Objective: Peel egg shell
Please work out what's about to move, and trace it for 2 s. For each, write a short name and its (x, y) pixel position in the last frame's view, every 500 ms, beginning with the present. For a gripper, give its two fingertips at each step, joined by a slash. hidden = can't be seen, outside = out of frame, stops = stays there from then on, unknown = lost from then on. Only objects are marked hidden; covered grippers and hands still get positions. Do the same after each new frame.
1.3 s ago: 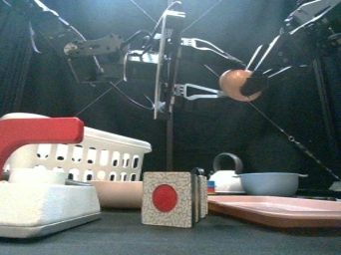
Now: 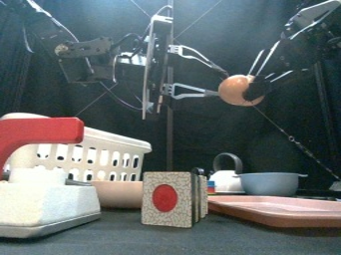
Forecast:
toy egg with brown half shell: (239, 90) (238, 88) (237, 88) (231, 90) (227, 93)
left gripper: (230, 76)/(225, 95) (240, 68)/(227, 108) (244, 73)/(232, 101) (236, 77)/(226, 102) (231, 79)/(221, 104)

